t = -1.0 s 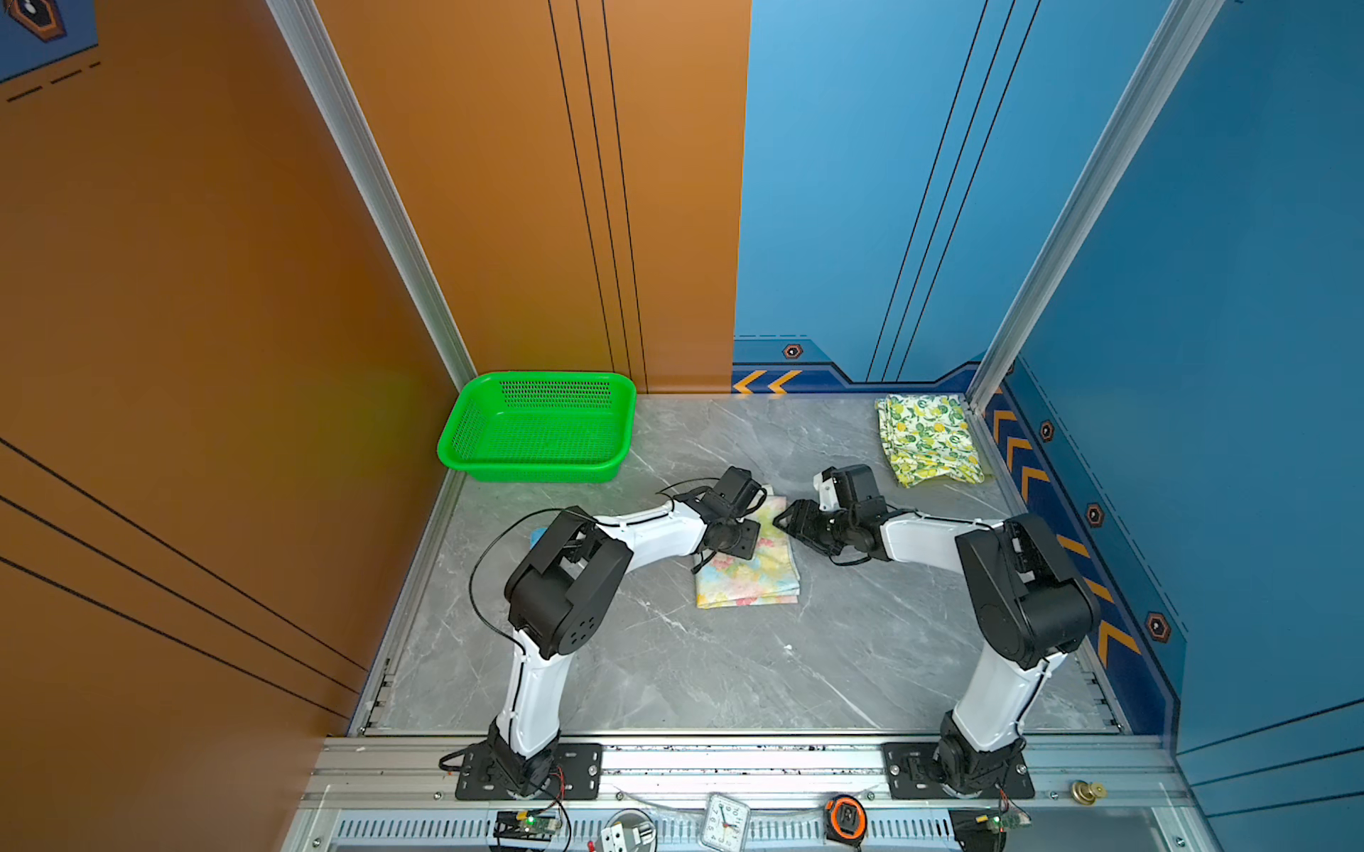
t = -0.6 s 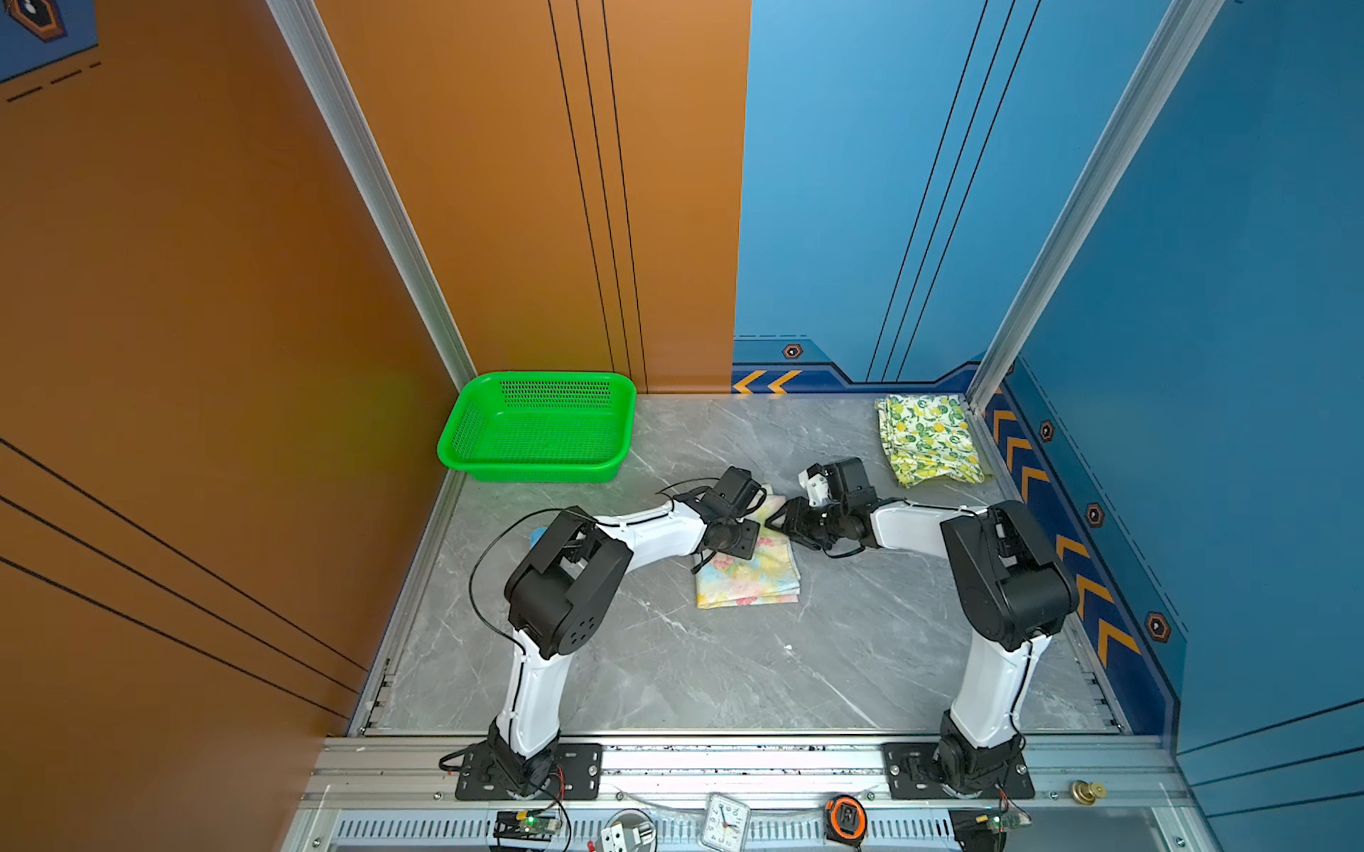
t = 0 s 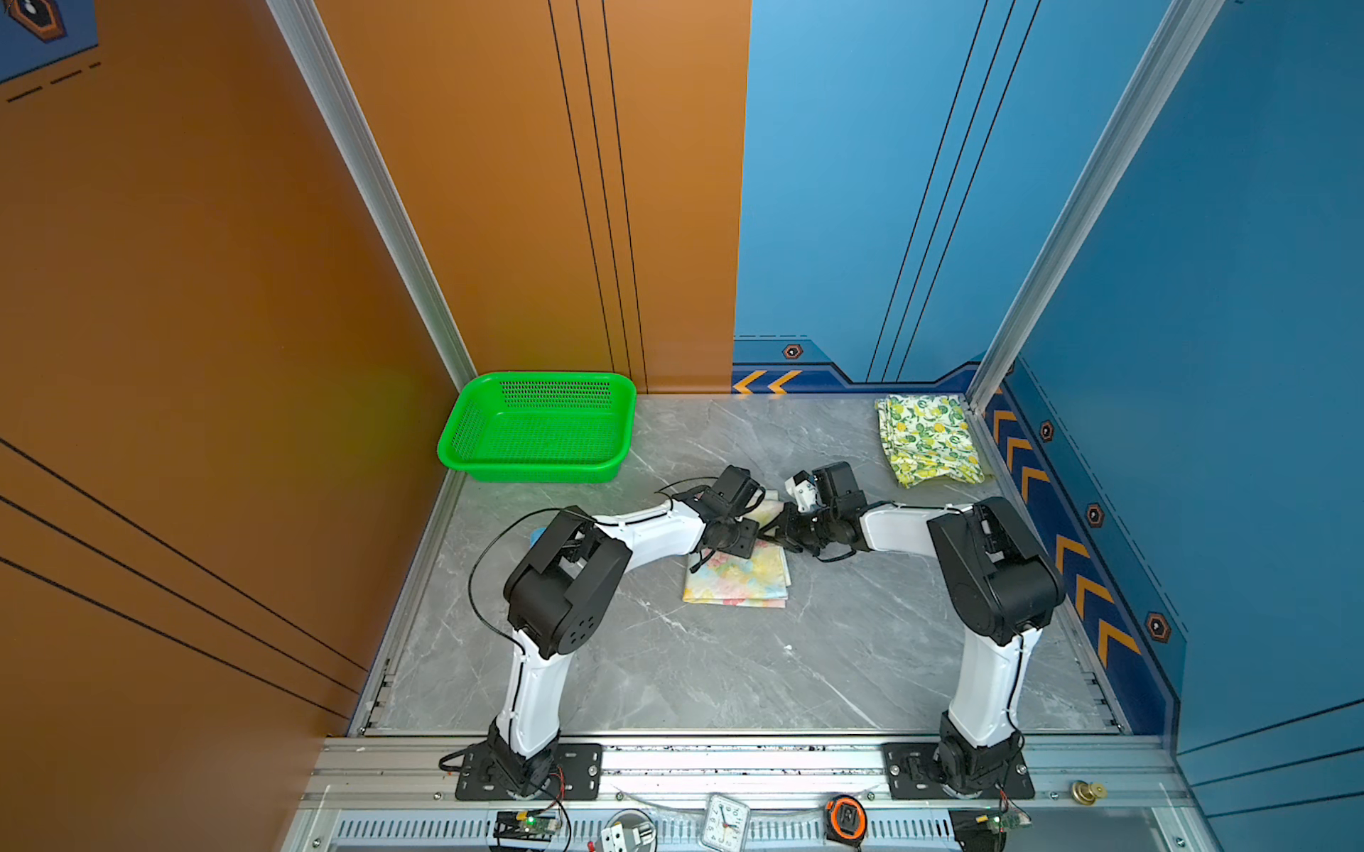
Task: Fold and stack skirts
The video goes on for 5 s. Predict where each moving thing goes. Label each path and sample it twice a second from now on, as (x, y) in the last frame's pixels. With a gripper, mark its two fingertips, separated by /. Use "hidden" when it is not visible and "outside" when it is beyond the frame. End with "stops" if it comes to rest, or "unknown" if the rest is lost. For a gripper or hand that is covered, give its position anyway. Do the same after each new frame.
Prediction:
pastel floral folded skirt: (737, 556) (786, 495) (853, 439) (887, 414) (920, 389) (930, 411) (936, 421) stops
robot's left gripper: (727, 535)/(753, 542) (714, 469)/(753, 478) (702, 479)/(743, 494) (705, 496)/(752, 517) (704, 492)/(750, 510) (705, 494)/(750, 510) (667, 481)/(716, 496) (548, 467)/(606, 461) (505, 527)/(557, 512) (519, 521)/(571, 513) (533, 524)/(582, 520)
robot's right gripper: (759, 535)/(760, 536) (798, 465)/(799, 467) (896, 402)/(898, 405) (951, 385)/(951, 388) (969, 364)/(968, 367) (959, 425)/(958, 435) (962, 430)/(977, 475) (934, 443)/(984, 474) (922, 516)/(979, 533) (907, 512)/(961, 526) (898, 508)/(951, 520)

